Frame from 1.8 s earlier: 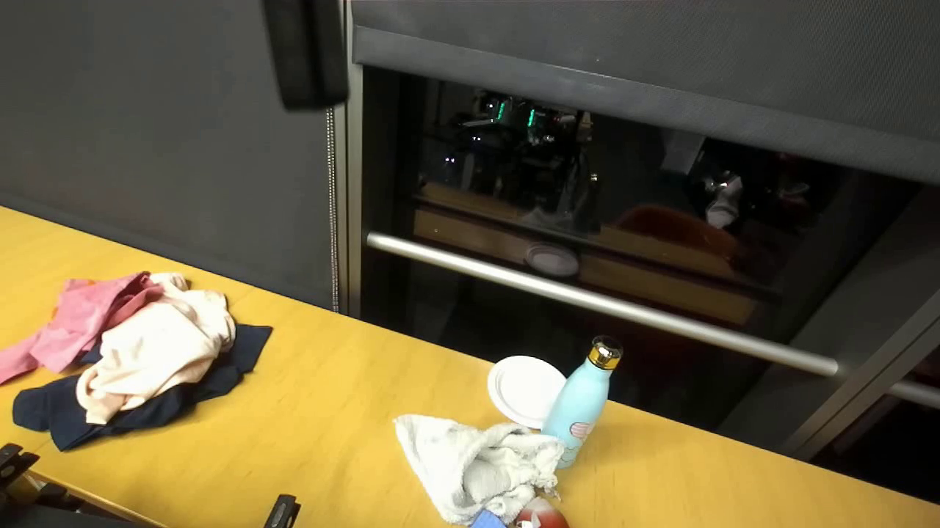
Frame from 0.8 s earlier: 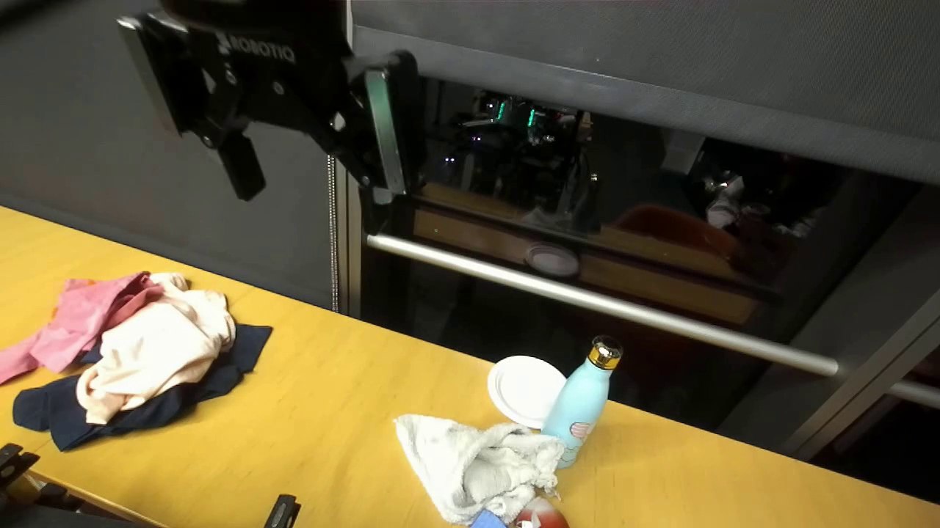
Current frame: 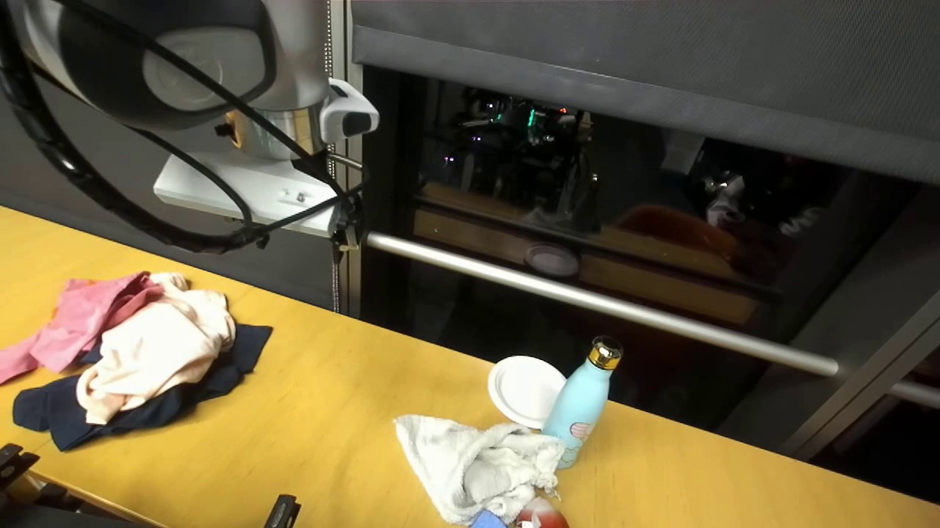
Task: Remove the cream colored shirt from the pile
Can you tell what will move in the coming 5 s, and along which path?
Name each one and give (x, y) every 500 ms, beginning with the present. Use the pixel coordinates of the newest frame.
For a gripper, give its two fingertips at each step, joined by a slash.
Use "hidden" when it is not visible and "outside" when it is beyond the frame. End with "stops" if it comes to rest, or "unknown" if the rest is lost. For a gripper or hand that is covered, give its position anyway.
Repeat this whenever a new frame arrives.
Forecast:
gripper: (336, 259)/(268, 244) (295, 227)/(231, 211) (297, 229)/(234, 205) (297, 239)/(238, 220) (253, 260)/(201, 242) (223, 295)/(174, 271) (215, 327)/(171, 299) (207, 329)/(163, 299) (209, 359)/(162, 331) (200, 363)/(174, 350) (197, 348)/(192, 346)

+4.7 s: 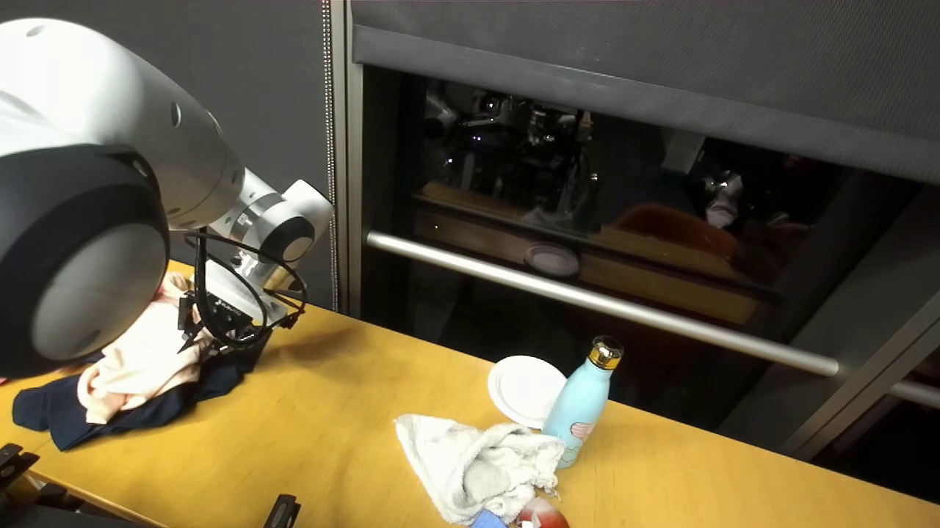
cream shirt: (153, 348) (169, 341) (210, 325) (251, 310) (272, 299) (293, 287) (299, 270) (262, 230) (202, 217) (141, 228) (87, 251)
navy blue shirt: (144, 384) (158, 380) (208, 369) (250, 362) (270, 361) (290, 360) (299, 351) (296, 336) (286, 333) (272, 335) (250, 336)
pink shirt: (76, 323) (85, 325) (118, 331) (165, 326) (197, 324) (229, 323) (242, 324) (242, 324) (239, 323) (233, 320) (226, 312)
gripper: (196, 361)/(179, 352) (205, 337)/(200, 335) (240, 297)/(236, 295) (272, 276)/(267, 274) (302, 259)/(298, 257) (312, 247)/(308, 245) (308, 228)/(303, 226) (258, 173)/(253, 170) (164, 137)/(157, 134) (131, 150)/(123, 148) (62, 151)/(55, 150)

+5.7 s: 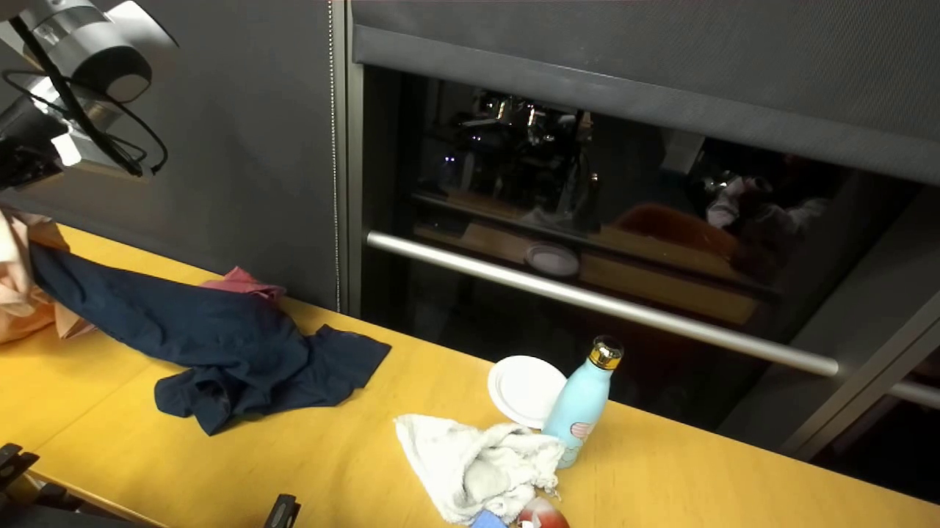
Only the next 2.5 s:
cream shirt: (15, 282) (15, 340) (26, 381) stops
navy blue shirt: (220, 337) (217, 360) stops
gripper: outside outside outside (76, 225)/(5, 196) (157, 215)/(90, 185) (212, 220)/(148, 196)

